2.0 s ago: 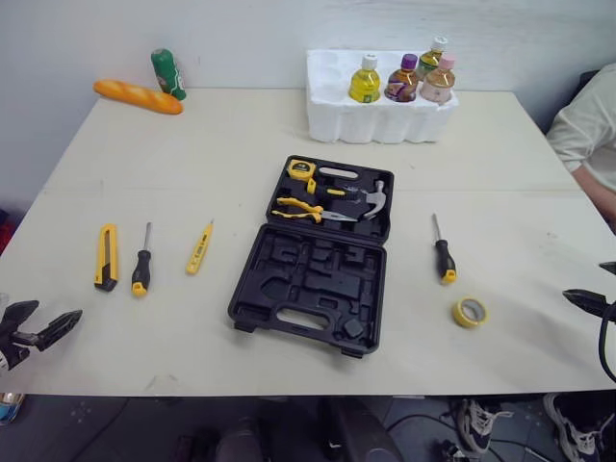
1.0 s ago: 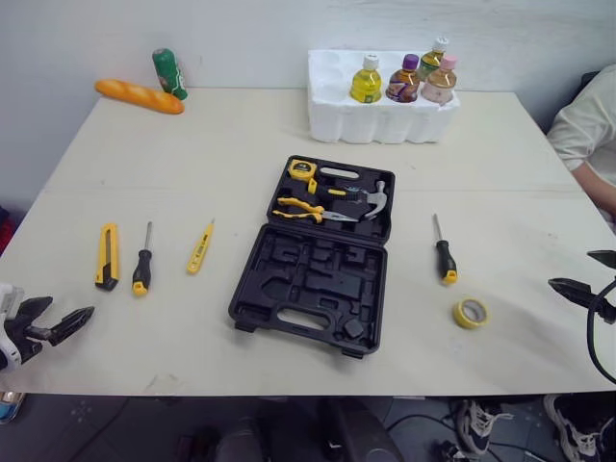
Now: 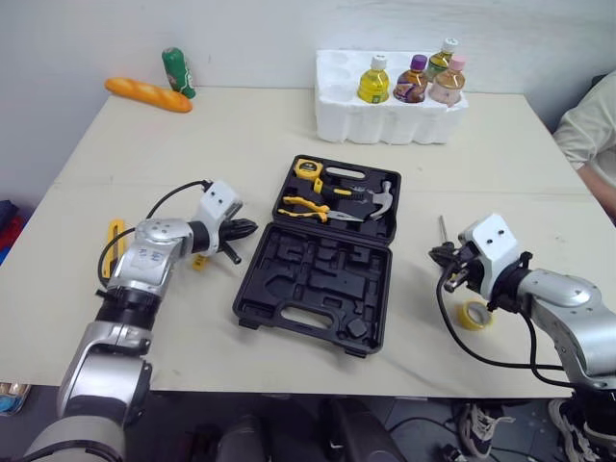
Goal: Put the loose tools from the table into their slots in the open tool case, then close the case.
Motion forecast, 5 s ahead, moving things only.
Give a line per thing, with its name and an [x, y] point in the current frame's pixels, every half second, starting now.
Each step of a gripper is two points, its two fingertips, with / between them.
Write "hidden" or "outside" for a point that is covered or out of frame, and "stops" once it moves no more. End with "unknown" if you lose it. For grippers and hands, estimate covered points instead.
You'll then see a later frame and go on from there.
black tool case: [324, 253] [329, 254] [338, 269] [341, 286] [339, 288] [339, 288] [339, 288] [343, 288] [346, 288] stops
black and yellow flathead screwdriver: hidden hidden [155, 258] [155, 258] [154, 259] [152, 259] [152, 259] [159, 256] [163, 241] [219, 231] [310, 251]
black and yellow Phillips screwdriver: [449, 257] hidden hidden [452, 259] [449, 258] [449, 258] [449, 258] hidden hidden [462, 265] [463, 265]
yellow voltage tester pen: [206, 245] [211, 245] [211, 244] [211, 244] [209, 244] [207, 246] [207, 246] [213, 244] [218, 242] stops
yellow utility knife: [115, 251] [119, 249] [120, 248] [120, 248] [118, 250] [116, 251] [116, 251] [125, 247] [130, 243] [131, 241] hidden
left gripper: [253, 222]/[258, 227] [272, 216]/[276, 220] [275, 239]/[278, 245] [274, 259]/[275, 266] [190, 300]/[193, 305] [138, 294]/[161, 302] [106, 286]/[140, 296] [148, 269]/[166, 274] [167, 248]/[176, 251] [209, 236]/[215, 246] [293, 246]/[292, 265]
right gripper: [428, 253]/[433, 248] [404, 254]/[409, 249] [400, 257]/[404, 252] [400, 267]/[404, 262] [478, 275]/[482, 270] [511, 276]/[530, 256] [519, 278]/[547, 242] [426, 279]/[441, 230] [380, 278]/[390, 222] [405, 290]/[422, 240] [422, 316]/[447, 272]

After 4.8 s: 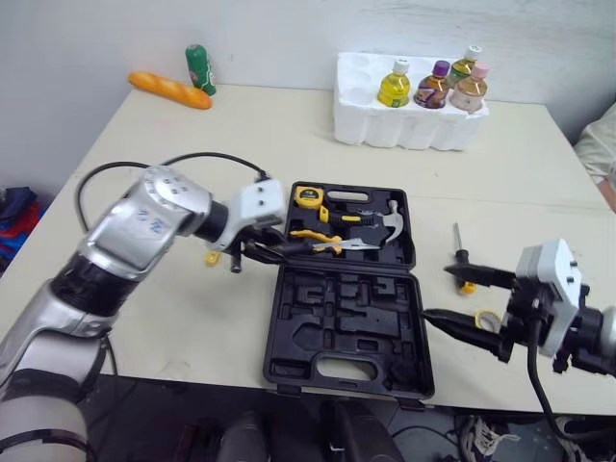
black and yellow flathead screwdriver: [306, 246] [316, 259] [327, 272] [331, 278] [326, 276] [326, 276] [325, 276] [325, 278] [323, 282] [324, 285] [332, 286]
black and yellow Phillips screwdriver: [462, 265] [464, 265] [466, 266] [466, 266] [464, 265] [464, 265] [463, 265] [462, 266] [458, 270] [458, 274] [469, 276]
yellow utility knife: hidden hidden hidden [136, 240] [133, 241] [134, 241] [133, 241] [134, 243] [136, 250] [139, 254] [141, 248]
left gripper: [288, 242]/[287, 261] [300, 253]/[300, 271] [313, 265]/[313, 281] [318, 271]/[319, 286] [313, 269]/[314, 284] [324, 261]/[320, 284] [336, 256]/[329, 280] [332, 269]/[331, 274] [328, 276]/[328, 281] [328, 282]/[327, 287] [341, 283]/[339, 290]
right gripper: [421, 314]/[444, 269] [425, 319]/[453, 276] [429, 323]/[462, 284] [430, 326]/[466, 288] [425, 324]/[461, 286] [425, 327]/[461, 289] [426, 325]/[462, 287] [429, 320]/[464, 282] [432, 326]/[465, 289] [433, 329]/[465, 294] [425, 325]/[455, 290]

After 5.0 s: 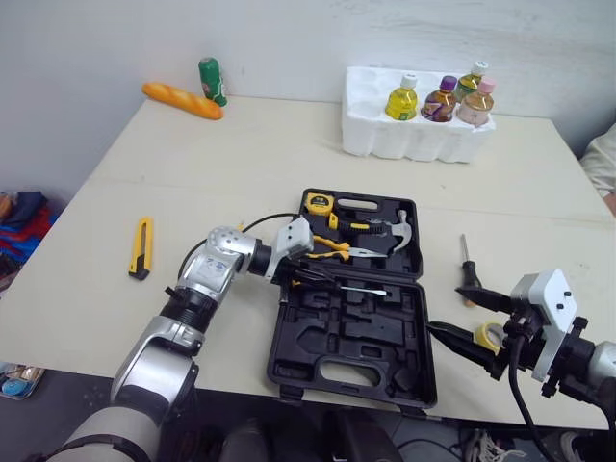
black tool case: [355, 296] [357, 298] [357, 299] [351, 297] [353, 295] [349, 294] [346, 292] [346, 292] [344, 291] stops
black and yellow flathead screwdriver: [332, 286] [335, 287] [336, 288] [329, 286] [330, 285] [327, 284] [324, 283] [324, 283] [323, 282] [319, 281] [318, 280]
black and yellow Phillips screwdriver: [469, 276] [469, 278] [468, 278] [467, 271] [468, 271] [465, 269] [462, 266] [463, 266] [443, 272] [375, 307] [370, 300]
yellow voltage tester pen: [229, 247] hidden hidden [222, 249] [224, 247] hidden hidden [217, 247] [214, 247] [211, 246] hidden
yellow utility knife: [141, 248] [148, 250] [149, 251] [132, 252] [135, 249] hidden hidden [126, 250] [122, 252] [119, 253] [116, 254]
left gripper: [341, 283]/[339, 290] [344, 285]/[342, 291] [325, 281]/[325, 290] [198, 272]/[217, 288] [77, 305]/[111, 309] [189, 277]/[206, 306] [300, 248]/[301, 302] [331, 236]/[329, 293] [314, 246]/[311, 301] [266, 276]/[259, 325] [275, 276]/[270, 325]
right gripper: [425, 325]/[455, 290] [427, 336]/[459, 300] [444, 337]/[478, 304] [518, 307]/[556, 283] [562, 295]/[603, 279] [512, 285]/[550, 276] [462, 275]/[497, 273] [454, 273]/[471, 269] [441, 282]/[450, 274] [382, 320]/[385, 302] [374, 309]/[377, 295]

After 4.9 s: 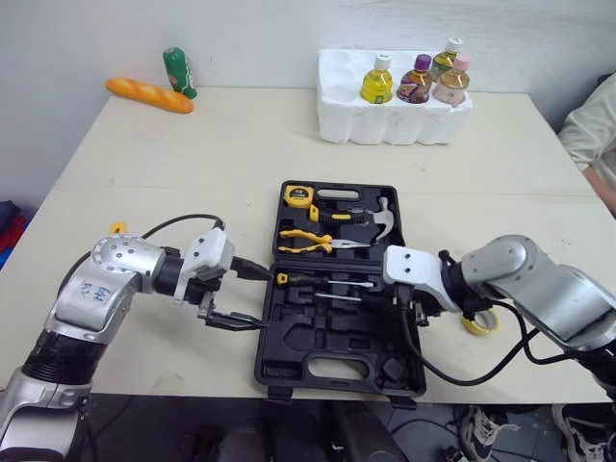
yellow voltage tester pen: hidden hidden hidden hidden hidden hidden [219, 247] [217, 247] [216, 247] [221, 246] [237, 249]
yellow utility knife: [116, 254] [116, 254] [116, 254] [116, 254] [119, 253] [125, 251] [128, 249] [127, 250] [125, 250] [128, 249] [130, 247]
left gripper: [274, 277]/[269, 325] [280, 273]/[275, 321] [281, 272]/[277, 320] [282, 270]/[278, 318] [281, 267]/[278, 314] [273, 268]/[274, 312] [256, 266]/[265, 304] [225, 260]/[246, 287] [194, 253]/[227, 269] [207, 254]/[237, 258] [227, 253]/[238, 259]
right gripper: [375, 310]/[378, 295] [369, 305]/[372, 291] [360, 304]/[365, 282] [348, 297]/[355, 274] [348, 288]/[350, 281] [363, 291]/[365, 283] [383, 292]/[389, 278] [412, 292]/[426, 264] [441, 291]/[462, 250] [382, 299]/[396, 244] [369, 309]/[382, 255]

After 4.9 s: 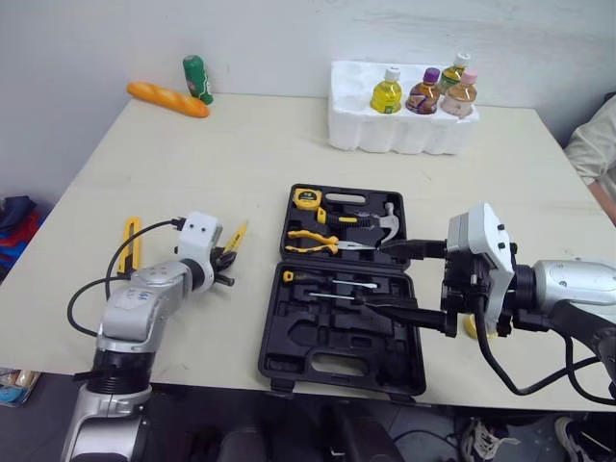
yellow voltage tester pen: [232, 245] [256, 265] [291, 291] [311, 303] [318, 305] [321, 305] [321, 306] [320, 308] stops
left gripper: [223, 251]/[236, 255] [240, 262]/[244, 277] [275, 283]/[277, 299] [295, 294]/[297, 309] [304, 294]/[304, 308] [309, 294]/[309, 309] [314, 282]/[310, 311] [332, 287]/[320, 306] [300, 299]/[301, 307] [185, 293]/[206, 303] [97, 300]/[134, 300]
right gripper: [364, 303]/[376, 248] [391, 331]/[407, 280] [397, 351]/[417, 302] [402, 361]/[424, 313] [403, 359]/[424, 311] [403, 357]/[424, 310] [402, 356]/[424, 308] [400, 356]/[422, 310] [418, 356]/[441, 313] [508, 343]/[540, 314] [558, 322]/[593, 298]

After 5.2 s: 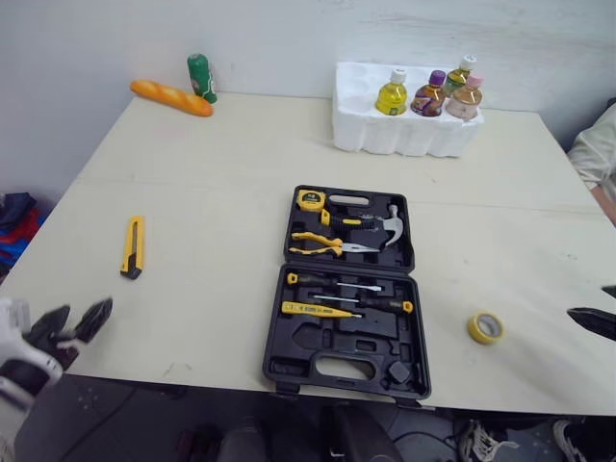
yellow utility knife: [133, 247] [128, 249] [141, 243] [226, 283] [311, 323] [347, 340] stops
left gripper: [69, 306]/[112, 299] [99, 262]/[141, 256] [141, 250]/[154, 251] [218, 281]/[225, 291] [295, 312]/[295, 331] [336, 325]/[329, 357] [343, 329]/[338, 353] [340, 333]/[338, 344] [304, 320]/[306, 330] [204, 258]/[215, 287] [277, 250]/[274, 299]
right gripper: [567, 311]/[602, 288] [480, 277]/[493, 231] [423, 285]/[430, 232] [440, 333]/[452, 281] [456, 381]/[474, 330] [465, 396]/[485, 345] [465, 392]/[485, 342] [465, 388]/[486, 340] [495, 385]/[514, 338] [596, 381]/[605, 334] [541, 372]/[562, 324]

